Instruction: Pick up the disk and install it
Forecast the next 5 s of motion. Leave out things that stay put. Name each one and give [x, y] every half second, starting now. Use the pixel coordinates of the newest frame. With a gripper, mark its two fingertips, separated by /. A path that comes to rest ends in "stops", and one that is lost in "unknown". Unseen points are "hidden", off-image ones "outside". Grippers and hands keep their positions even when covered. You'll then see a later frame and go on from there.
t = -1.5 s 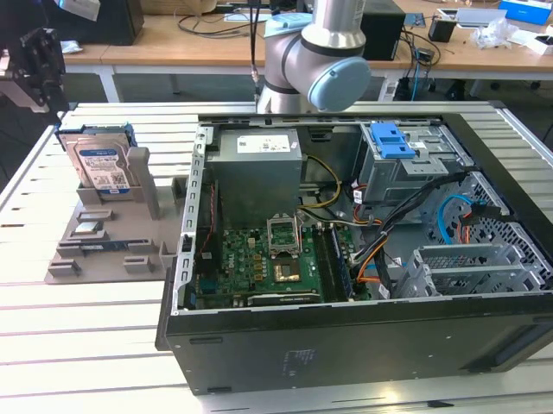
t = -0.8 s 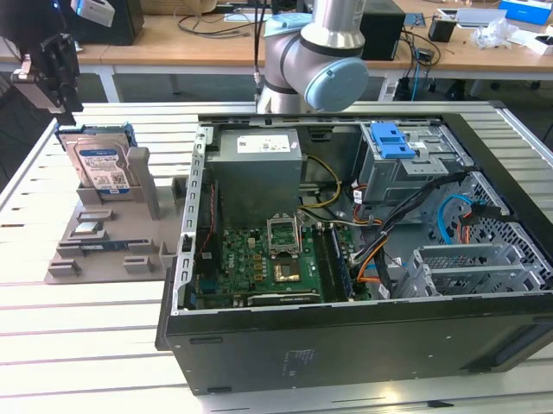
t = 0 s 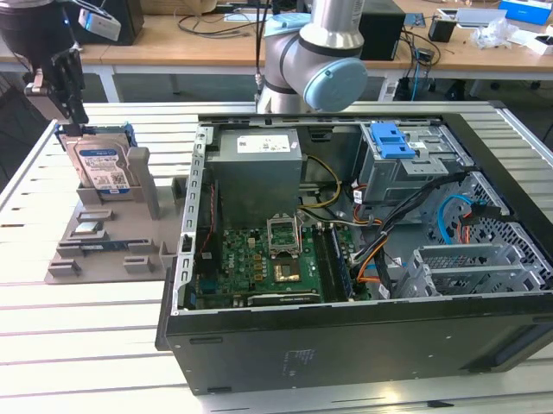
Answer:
hard disk in blue caddy: [99, 163] [99, 163] [99, 163] [99, 163] [99, 163] [100, 162] [100, 161] [100, 160] [100, 159] [98, 153] [96, 148]
gripper: [81, 124]/[75, 136] [86, 137]/[81, 149] [88, 142]/[84, 155] [89, 145]/[85, 157] [89, 145]/[85, 157] [89, 146]/[86, 157] [89, 146]/[86, 157] [89, 146]/[86, 157] [89, 145]/[85, 155] [85, 138]/[82, 148] [82, 130]/[78, 140]

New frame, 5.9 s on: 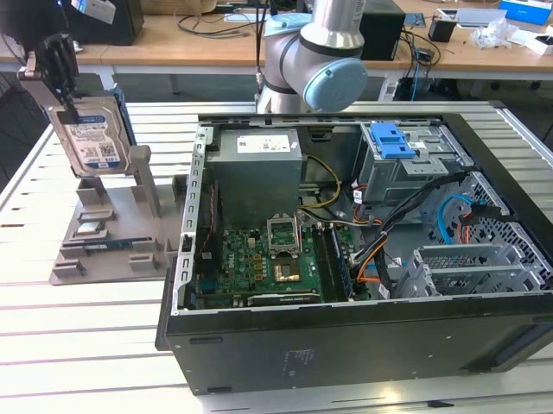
hard disk in blue caddy: [92, 135] [89, 126] [86, 116] [81, 105] [77, 94] [73, 84] [69, 74] [65, 63] [60, 52] [56, 40] [52, 29]
gripper: [75, 113]/[70, 123] [71, 103]/[66, 113] [66, 93]/[61, 103] [62, 83]/[57, 93] [57, 73]/[52, 82] [52, 59]/[46, 68] [48, 50]/[41, 59] [43, 40]/[37, 48] [35, 20]/[28, 28] [29, 7]/[22, 15] outside/[17, 4]

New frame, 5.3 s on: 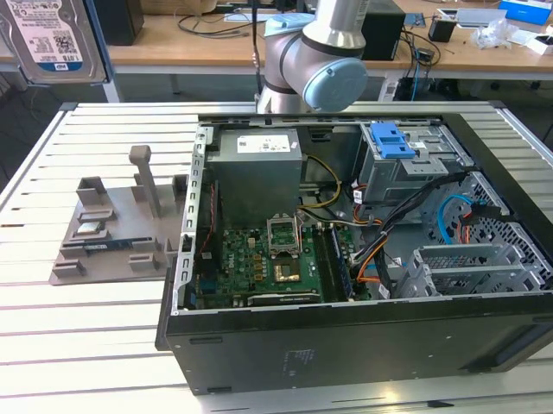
hard disk in blue caddy: [49, 22] [46, 10] [41, 4] [37, 1] [47, 1] [56, 2] [77, 2] [97, 2] [120, 2] [137, 2] [154, 2]

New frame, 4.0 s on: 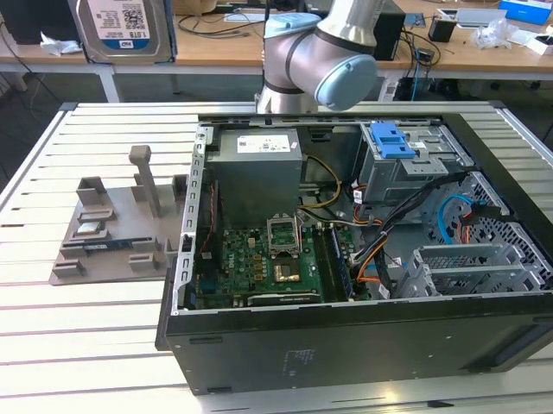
hard disk in blue caddy: [120, 2] [137, 2] [154, 2] [171, 2] [188, 2] [202, 3] [214, 6] [226, 9] [238, 12] [251, 16] [266, 21]

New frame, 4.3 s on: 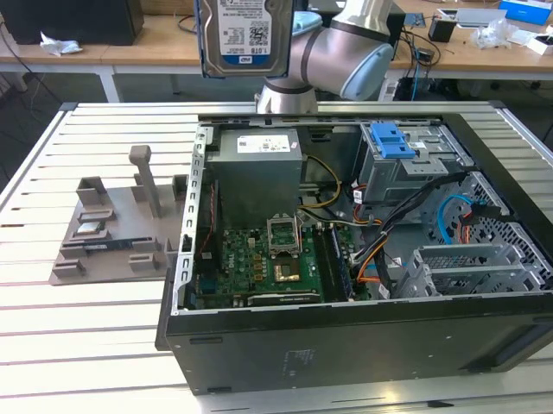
hard disk in blue caddy: [245, 14] [260, 19] [275, 24] [290, 30] [304, 35] [313, 41] [316, 53] [321, 64] [325, 74] [329, 78] [332, 81]
gripper: outside outside outside outside outside/[296, 6] [299, 5]/[304, 15] [302, 16]/[307, 26] [305, 27]/[311, 39] [310, 37]/[316, 50] [313, 42]/[319, 54] [316, 45]/[322, 58]

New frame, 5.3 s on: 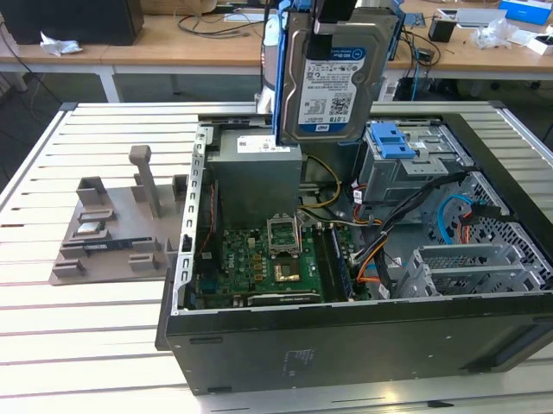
hard disk in blue caddy: [334, 83] [341, 87] [347, 91] [353, 96] [359, 102] [363, 109] [366, 116] [368, 119] [369, 123] [370, 127] [371, 131]
gripper: [318, 47]/[325, 60] [326, 52]/[333, 66] [335, 56]/[343, 69] [339, 59]/[346, 73] [343, 65]/[350, 79] [348, 72]/[355, 87] [352, 78]/[359, 94] [353, 82]/[361, 98] [354, 85]/[361, 101] [354, 88]/[362, 104] [355, 92]/[362, 108]

